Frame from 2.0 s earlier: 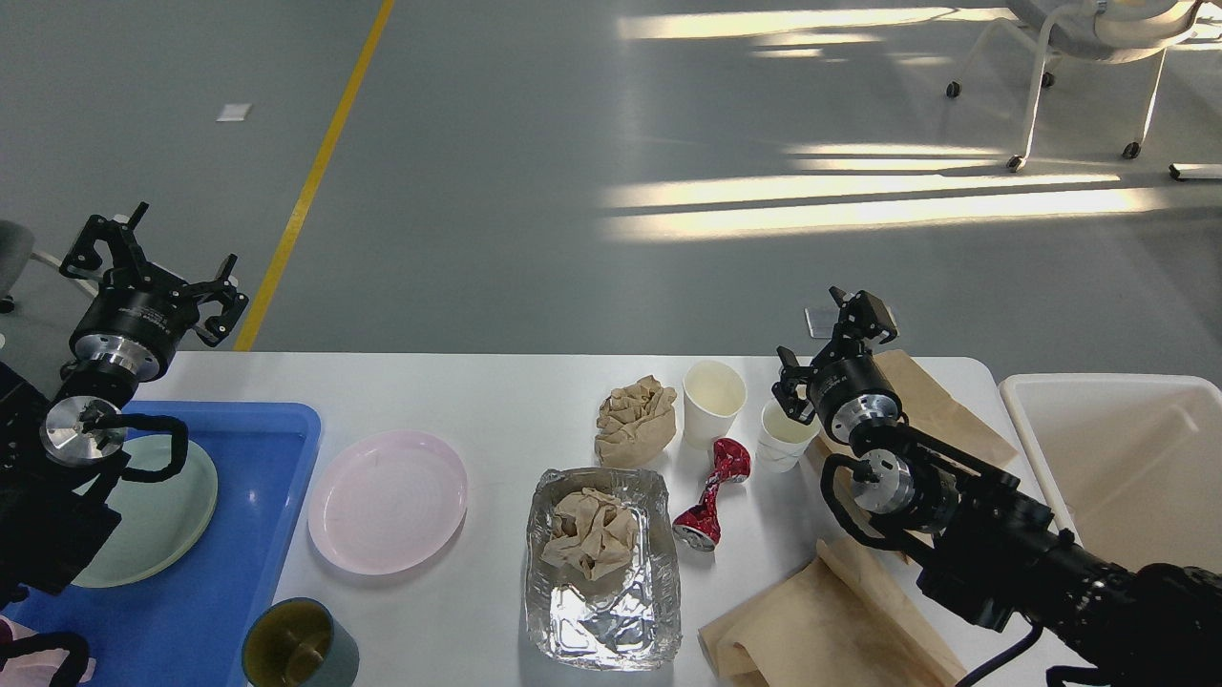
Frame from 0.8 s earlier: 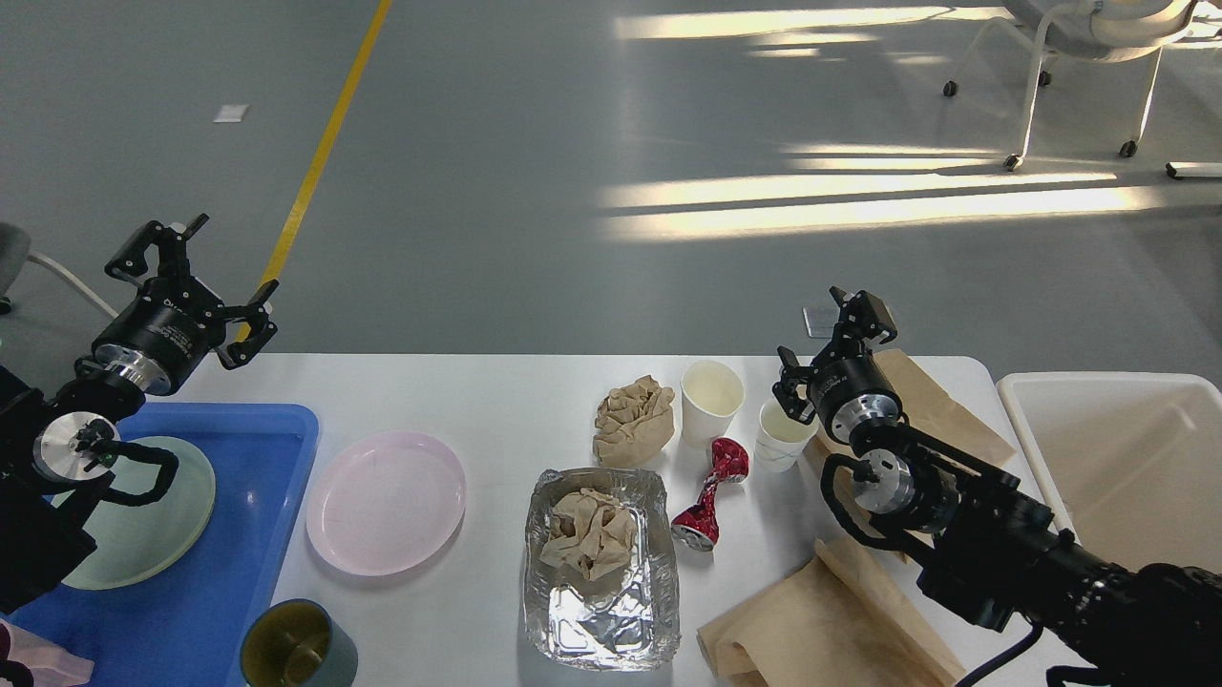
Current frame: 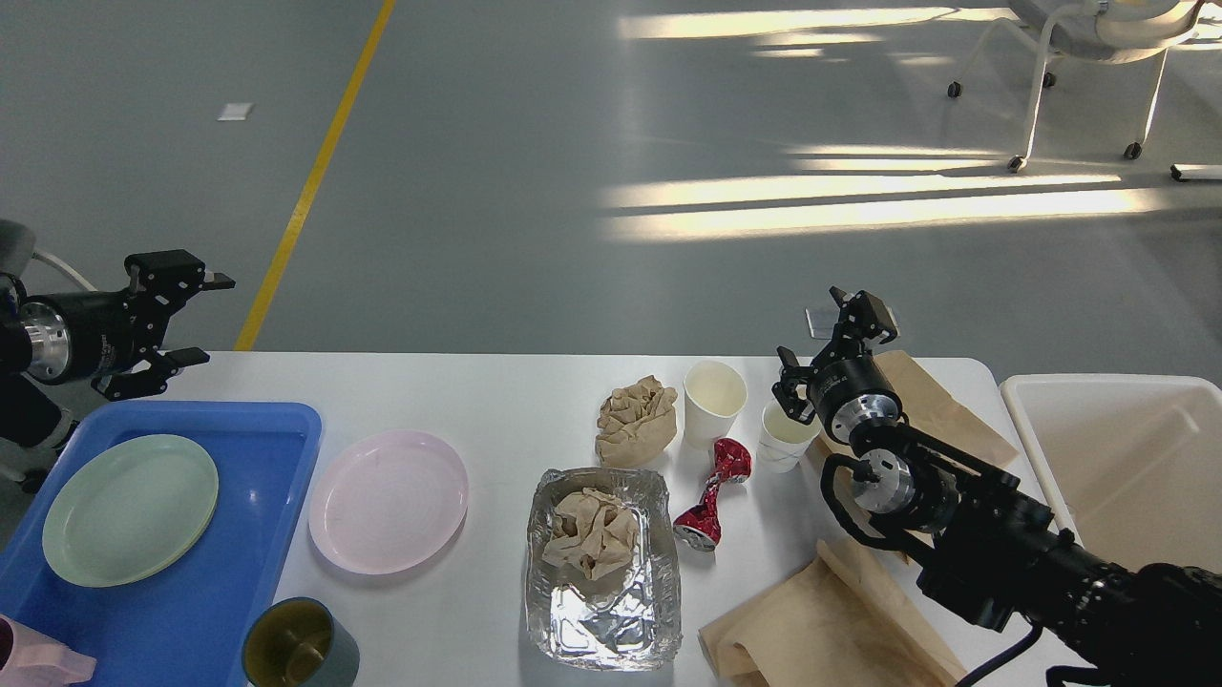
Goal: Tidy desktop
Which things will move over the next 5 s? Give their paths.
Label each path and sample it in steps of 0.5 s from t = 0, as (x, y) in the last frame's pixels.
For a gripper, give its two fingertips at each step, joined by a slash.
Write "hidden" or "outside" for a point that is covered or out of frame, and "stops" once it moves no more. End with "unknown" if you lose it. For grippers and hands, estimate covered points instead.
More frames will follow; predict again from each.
dark teal mug: (300, 647) (300, 647) (300, 647) (300, 647) (300, 647) (300, 647) (300, 647) (301, 648) (314, 648) (362, 594) (341, 528)
robot's left gripper: (227, 284)/(202, 352) (278, 315)/(214, 363) (243, 353)/(155, 374) (291, 417)/(207, 434) (319, 519)/(231, 526) (271, 587)/(177, 591) (276, 618)/(181, 623) (290, 634)/(219, 636) (277, 659)/(273, 659) (316, 618)/(316, 618) (315, 532)/(315, 532)

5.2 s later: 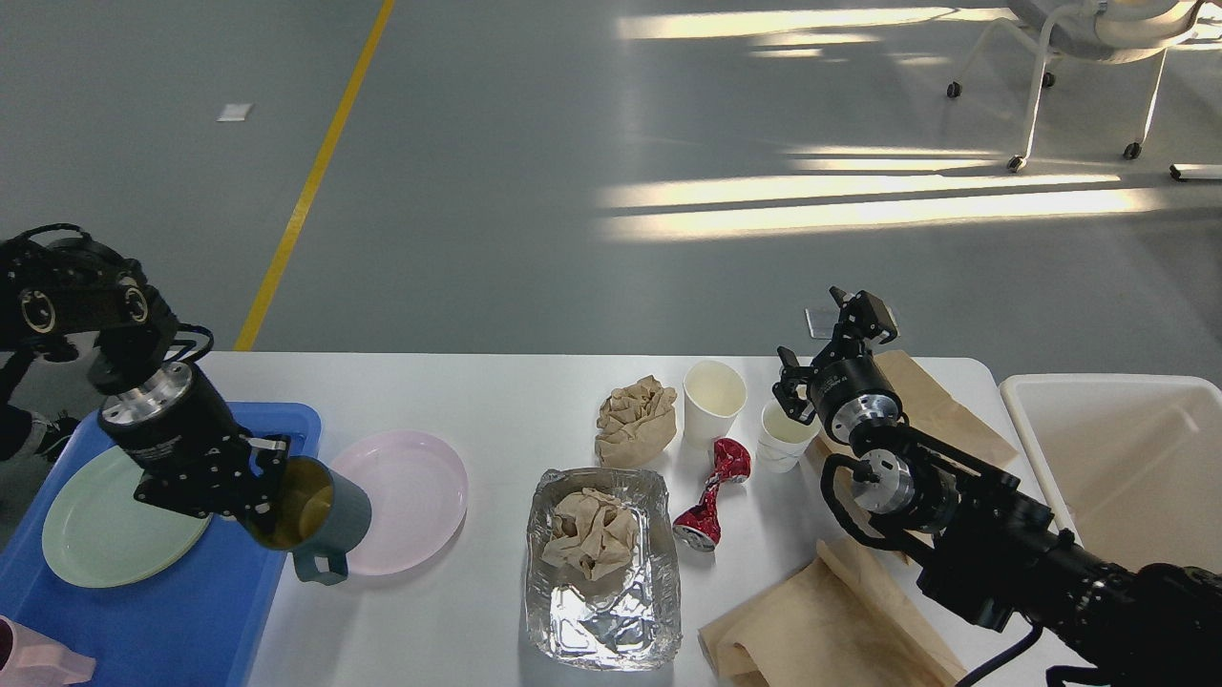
dark teal mug: (311, 511) (128, 583) (116, 602) (122, 617) (139, 628) stops
robot's left gripper: (267, 524)/(267, 524) (27, 632)/(27, 632) (23, 636)/(23, 636) (69, 641)/(68, 642) (108, 645)/(65, 662) (133, 611)/(32, 649) (151, 454)/(50, 479) (295, 433)/(206, 445) (351, 533)/(275, 559) (343, 537)/(273, 560) (354, 543)/(287, 572)

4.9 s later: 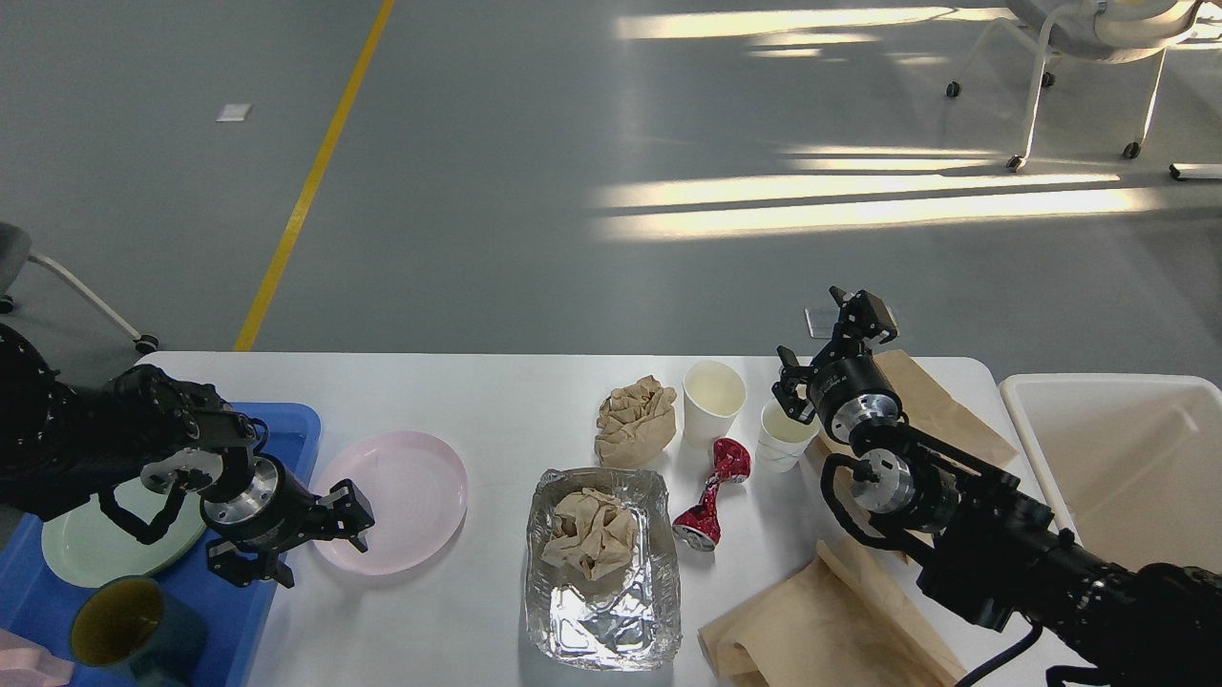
pink plate: (388, 502) (388, 502) (388, 502) (388, 503) (388, 505) (421, 543) (408, 501) (321, 411) (185, 393) (131, 434) (113, 467)
robot's left gripper: (354, 540)/(287, 568) (355, 548)/(293, 577) (358, 552)/(307, 577) (357, 550)/(314, 570) (346, 565)/(329, 573) (338, 580)/(338, 580) (331, 549)/(331, 549) (261, 445)/(261, 445) (91, 439)/(91, 439) (39, 490)/(39, 490) (13, 525)/(13, 525)

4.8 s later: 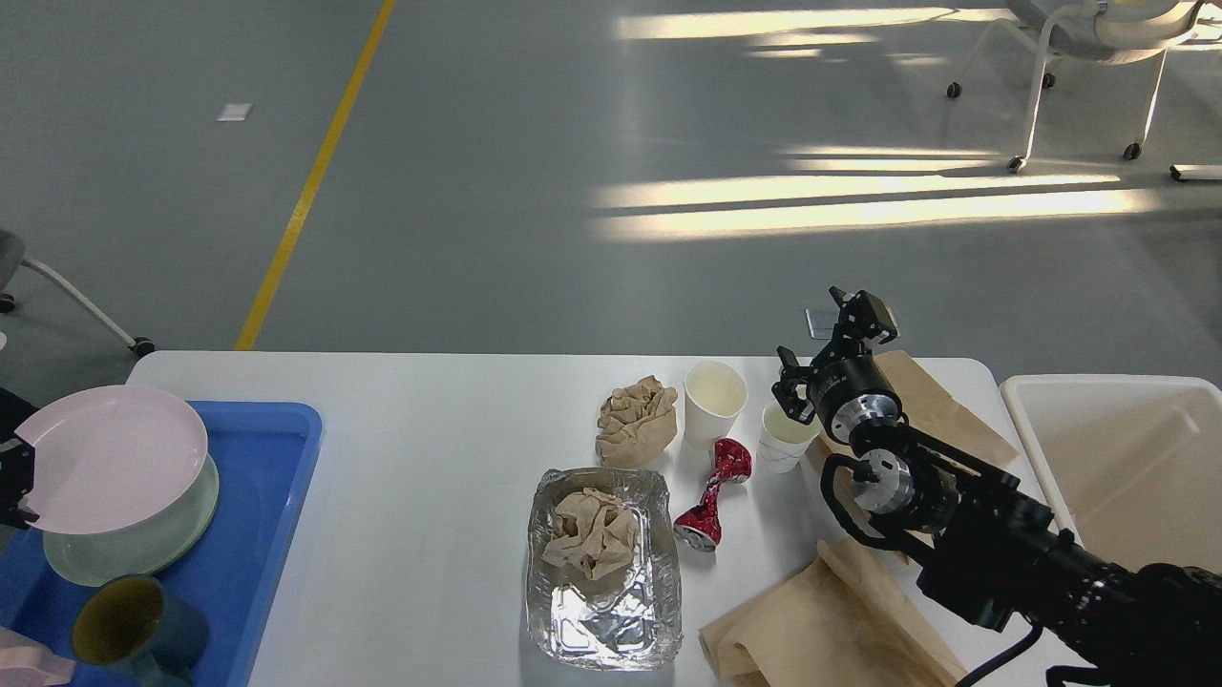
pink plate: (109, 460) (118, 477) (118, 492) (126, 506) stops
robot's left gripper: (20, 512)/(20, 512) (27, 537)/(25, 538) (39, 525)/(14, 548) (49, 479)/outside (28, 389)/outside (41, 201)/(80, 281) (52, 180)/(146, 225) (56, 176)/(150, 219) (97, 189)/(186, 231) (137, 218)/(223, 254) (171, 268)/(252, 301)

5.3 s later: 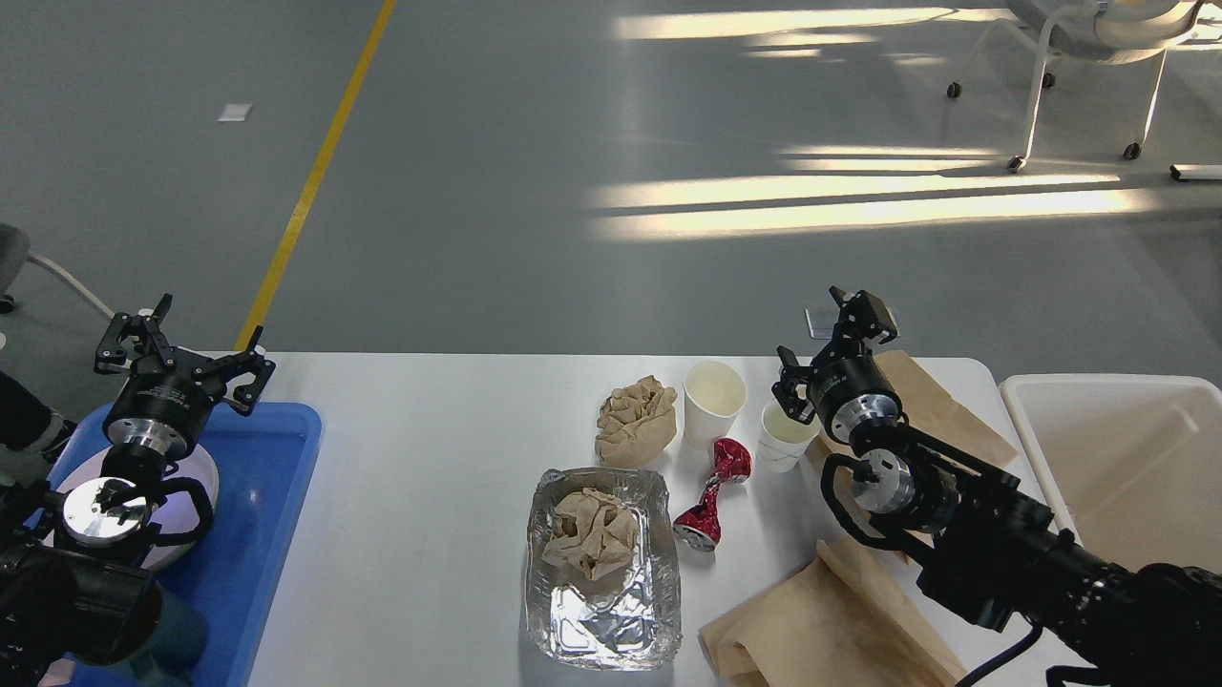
robot's left gripper: (181, 298)/(262, 329) (151, 299)/(239, 320) (118, 306)/(212, 317) stops
robot's right gripper: (830, 283)/(782, 338) (830, 284)/(782, 338) (829, 284)/(782, 338) (830, 284)/(782, 338) (829, 284)/(781, 339) (831, 266)/(783, 321) (851, 269)/(803, 324) (862, 270)/(812, 324) (929, 194)/(881, 256) (819, 189)/(838, 250) (788, 312)/(854, 345)

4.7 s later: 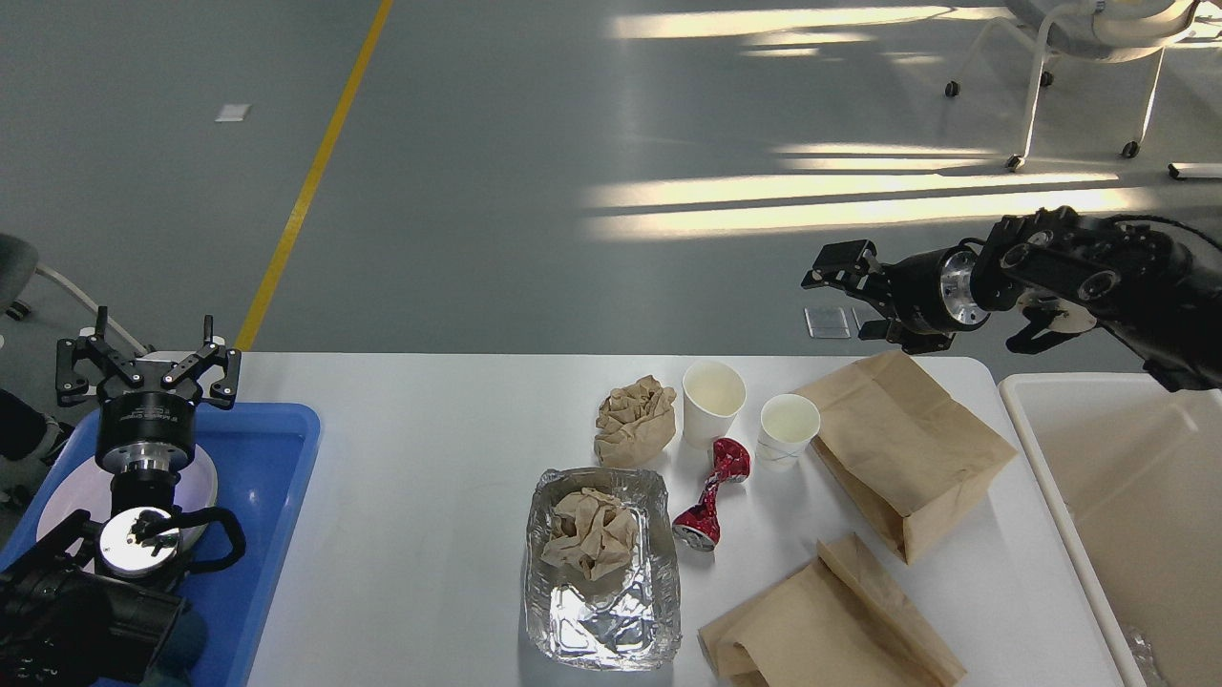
white paper cup: (787, 433) (787, 433) (787, 433) (787, 433) (787, 433) (787, 433) (801, 392) (839, 285) (905, 180) (1068, 310) (1110, 514)
robot's right gripper: (807, 249)/(850, 300) (757, 303)/(830, 330) (722, 244)/(805, 264) (733, 329)/(816, 342) (767, 420)/(842, 432) (797, 425)/(852, 445) (821, 443)/(821, 443) (829, 392)/(829, 392) (912, 184)/(912, 184) (1069, 303)/(1069, 303) (1184, 444)/outside

